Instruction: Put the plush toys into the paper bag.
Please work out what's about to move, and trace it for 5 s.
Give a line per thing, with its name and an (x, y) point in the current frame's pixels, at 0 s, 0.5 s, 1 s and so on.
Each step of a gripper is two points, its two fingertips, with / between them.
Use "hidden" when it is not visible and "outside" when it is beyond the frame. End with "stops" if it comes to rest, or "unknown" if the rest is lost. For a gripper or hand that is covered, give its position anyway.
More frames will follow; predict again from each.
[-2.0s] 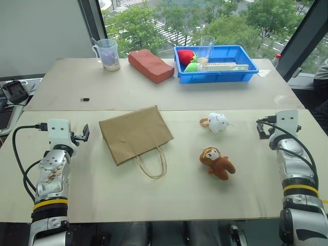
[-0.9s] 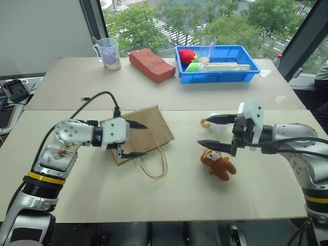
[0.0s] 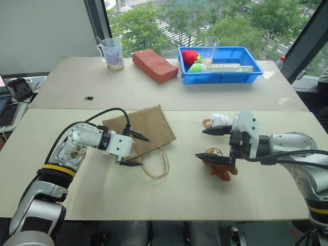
brown paper bag: (139, 134) (139, 134) (140, 134) (140, 133) (140, 132) (138, 131) (133, 125) (130, 131) (131, 105) (131, 116) (132, 117)
left gripper: (150, 141)/(143, 164) (151, 143)/(143, 166) (156, 147)/(150, 167) (163, 155)/(160, 164) (165, 148)/(165, 151) (162, 122)/(164, 127) (162, 107)/(164, 111) (155, 92)/(157, 94) (134, 24)/(136, 27) (142, 61)/(143, 64) (153, 88)/(155, 90)
right gripper: (195, 155)/(202, 132) (195, 154)/(202, 130) (195, 152)/(202, 128) (195, 151)/(202, 127) (191, 148)/(197, 128) (171, 139)/(173, 135) (150, 131)/(152, 128) (146, 142)/(148, 139) (149, 133)/(151, 131) (153, 132)/(155, 129) (156, 113)/(158, 111)

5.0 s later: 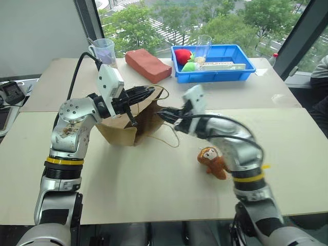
brown paper bag: (132, 117) (133, 118) (135, 117) (135, 119) (135, 120) (135, 121) (136, 122) (136, 123) (137, 122) (132, 125) (132, 141)
brown monkey plush toy: (215, 162) (215, 162) (216, 163) (196, 138) (160, 128) (144, 129) (142, 129) (139, 130) (140, 130) (137, 130) hidden
white plush toy: (214, 122) (215, 122) (216, 123) (216, 123) (215, 122) (215, 122) (214, 122) (213, 124) (213, 122) (172, 122) (147, 116)
left gripper: (153, 88)/(155, 90) (154, 91)/(156, 94) (155, 92)/(157, 94) (158, 91)/(160, 94) (164, 92)/(166, 95) (167, 92)/(169, 95) (166, 91)/(168, 94) (166, 90)/(168, 93) (164, 90)/(166, 93) (165, 91)/(167, 94) (167, 91)/(169, 94)
right gripper: (156, 113)/(158, 111) (202, 155)/(212, 142) (215, 168)/(221, 158) (197, 142)/(201, 137) (159, 130)/(162, 127) (161, 127)/(166, 123) (189, 124)/(199, 119) (211, 126)/(224, 119) (216, 123)/(219, 120) (175, 123)/(178, 120) (150, 119)/(153, 117)

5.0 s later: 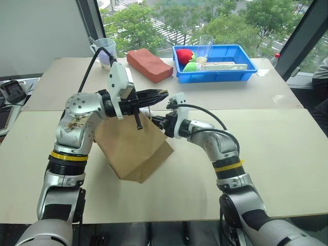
brown paper bag: (132, 141) (131, 139) (133, 128) (135, 131) (136, 130) (136, 128) (136, 128) (152, 122) (177, 117) (170, 118) (169, 117)
white plush toy: (147, 116) (166, 121) (145, 131) hidden hidden (142, 135) (142, 135) (154, 127) (169, 119) (157, 118) (156, 117)
left gripper: (167, 91)/(169, 94) (164, 89)/(166, 92) (177, 84)/(179, 87) (178, 93)/(180, 97) (174, 99)/(176, 102) (170, 100)/(172, 104) (170, 98)/(172, 101) (174, 85)/(177, 88) (184, 67)/(186, 70) (181, 73)/(183, 77) (165, 81)/(169, 92)
right gripper: (150, 119)/(153, 117) (169, 122)/(172, 119) (147, 133)/(150, 131) (140, 133)/(142, 128) (158, 142)/(164, 130) (180, 147)/(187, 134) (179, 150)/(182, 142) (187, 122)/(188, 119) (186, 103)/(188, 99) (167, 108)/(169, 105) (171, 102)/(175, 96)

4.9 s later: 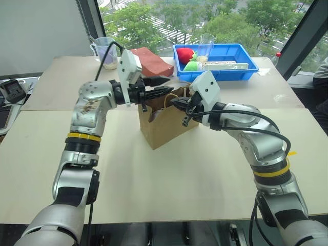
brown paper bag: (169, 117) (171, 116) (179, 127) (183, 135) (183, 136) (186, 136) (186, 136) (186, 138) (186, 136) (185, 133) (184, 133)
brown monkey plush toy: hidden (174, 116) (180, 127) (183, 136) (182, 137) (187, 139) hidden hidden hidden hidden hidden
white plush toy: (155, 117) (159, 118) (165, 129) (168, 137) (168, 139) (171, 140) (171, 139) (173, 137) hidden hidden hidden
left gripper: (171, 79)/(174, 88) (140, 91)/(151, 109) (132, 97)/(145, 117) (135, 98)/(147, 118) (137, 98)/(148, 119) (139, 101)/(147, 115) (154, 108)/(158, 113) (171, 121)/(171, 124) (170, 124)/(170, 127) (147, 115)/(151, 135) (155, 118)/(161, 142)
right gripper: (170, 101)/(172, 99) (175, 105)/(184, 85) (179, 107)/(189, 82) (192, 120)/(198, 94) (206, 129)/(207, 100) (206, 155)/(205, 133) (189, 163)/(189, 154) (172, 149)/(173, 146) (168, 139)/(169, 136) (169, 136)/(170, 134) (170, 136)/(171, 133)

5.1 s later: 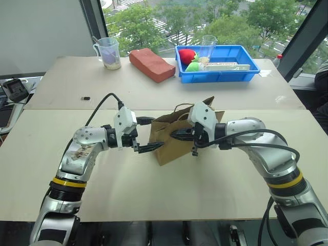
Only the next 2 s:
brown paper bag: (184, 133) (183, 133) (181, 133) (195, 146) (199, 149)
left gripper: (158, 120)/(165, 143) (161, 124)/(165, 137) (162, 128)/(164, 130) (170, 135)/(172, 138) (166, 120)/(164, 147)
right gripper: (170, 136)/(171, 133) (178, 133)/(179, 131) (189, 130)/(190, 128) (236, 96)/(238, 93) (225, 111)/(227, 108)

